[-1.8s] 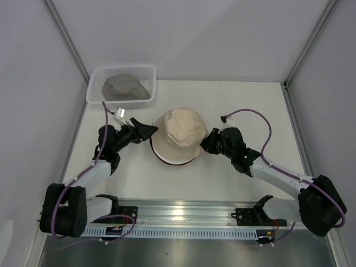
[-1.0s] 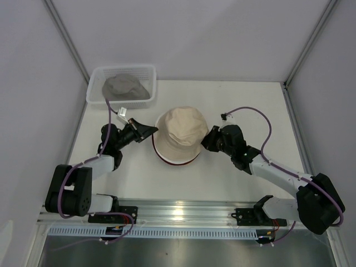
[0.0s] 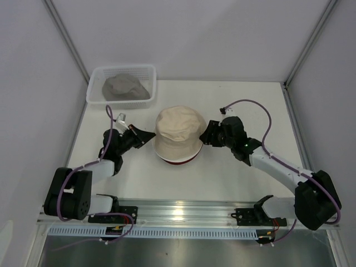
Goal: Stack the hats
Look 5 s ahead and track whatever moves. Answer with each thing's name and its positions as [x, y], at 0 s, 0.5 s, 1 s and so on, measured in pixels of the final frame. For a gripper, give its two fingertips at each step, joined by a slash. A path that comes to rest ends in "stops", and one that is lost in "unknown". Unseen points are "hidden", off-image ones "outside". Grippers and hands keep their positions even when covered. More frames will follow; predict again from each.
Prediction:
gray bucket hat: [125, 88] [125, 88] [125, 88] [125, 88] [126, 88] [126, 87] [128, 69] [156, 70] [182, 109] [183, 123] [176, 123]
robot's left gripper: [154, 133]/[154, 133] [125, 118]/[138, 110] [111, 78]/[127, 69] [100, 92]/[113, 83] [110, 91]/[117, 82] [116, 85]/[116, 85] [110, 48]/[110, 48] [161, 54]/[161, 54] [171, 98]/[171, 98] [173, 109]/[173, 109] [161, 112]/[161, 112]
robot's right gripper: [201, 137]/[209, 138] [218, 111]/[235, 113] [213, 103]/[230, 106] [213, 96]/[228, 100] [210, 94]/[224, 98] [208, 93]/[222, 97] [209, 94]/[224, 97] [217, 98]/[233, 101] [225, 100]/[239, 104] [202, 111]/[214, 114] [203, 121]/[212, 127]

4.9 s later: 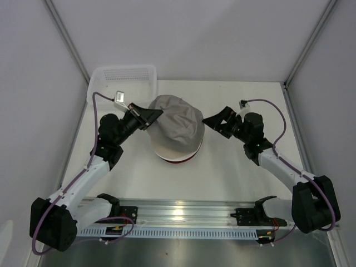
gray bucket hat: [176, 123] [177, 125] [175, 127] [176, 126] [176, 127] [176, 128] stops
robot's left gripper: [161, 111]/[162, 111] [161, 114]/[162, 114] [155, 117]/[163, 112] [128, 126]/[137, 119] [147, 131]/[152, 126] [151, 128]/[151, 128] [152, 133]/[152, 133] [152, 133]/[152, 133] [148, 136]/[150, 135] [132, 131]/[145, 124] [131, 124]/[145, 117]
robot's right gripper: [203, 120]/[213, 126] [200, 117]/[205, 121] [199, 118]/[199, 118] [201, 118]/[201, 118] [201, 119]/[201, 119] [202, 121]/[202, 121] [199, 128]/[199, 128] [199, 128]/[199, 128] [199, 128]/[212, 131] [225, 111]/[240, 116] [235, 107]/[252, 112]

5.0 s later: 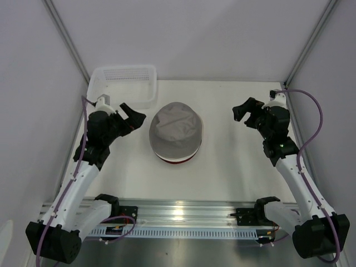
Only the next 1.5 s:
robot's left gripper: [130, 123]/[144, 115] [110, 122]/[129, 117] [108, 128]/[127, 123] [105, 128]/[125, 123]
robot's right gripper: [234, 108]/[251, 113] [234, 97]/[252, 102] [230, 96]/[247, 100] [230, 90]/[247, 94]

